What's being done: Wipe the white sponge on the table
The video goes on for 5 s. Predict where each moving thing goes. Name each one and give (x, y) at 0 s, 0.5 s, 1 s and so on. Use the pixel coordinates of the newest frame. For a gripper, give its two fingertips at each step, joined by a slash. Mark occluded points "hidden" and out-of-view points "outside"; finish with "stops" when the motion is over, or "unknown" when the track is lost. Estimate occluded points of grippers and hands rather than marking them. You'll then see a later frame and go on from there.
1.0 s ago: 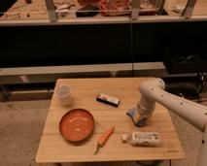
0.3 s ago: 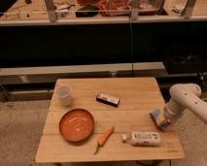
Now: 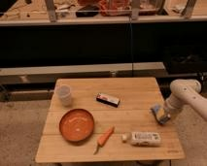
blue-grey sponge: (160, 114) (152, 109) (141, 108) (136, 115) (146, 121) (158, 118) (159, 109) (149, 106) (136, 107) (138, 113) (149, 117)
robot's right gripper: (169, 122)/(158, 122) (161, 116)/(151, 115) (148, 114)/(138, 115) (143, 120)/(134, 122) (155, 128)/(145, 131) (170, 128)/(160, 129) (169, 117)/(158, 116) (156, 111)/(146, 111) (143, 114)/(134, 115) (144, 119)/(135, 121) (159, 126)/(149, 127)

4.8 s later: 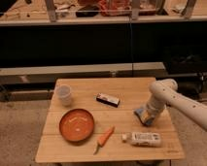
blue-grey sponge: (144, 116) (157, 118) (159, 106) (148, 103) (134, 107) (141, 108) (148, 110) (155, 111) (147, 106) (141, 108) (137, 113)
robot's right gripper: (152, 123)/(143, 124) (166, 125)/(156, 126) (166, 114)/(156, 113) (155, 111)/(145, 110) (141, 113)/(132, 114) (145, 122)/(136, 124) (159, 126)/(149, 128) (163, 119)/(153, 118) (157, 112)/(147, 111) (144, 113)/(135, 113) (147, 122)/(137, 124)

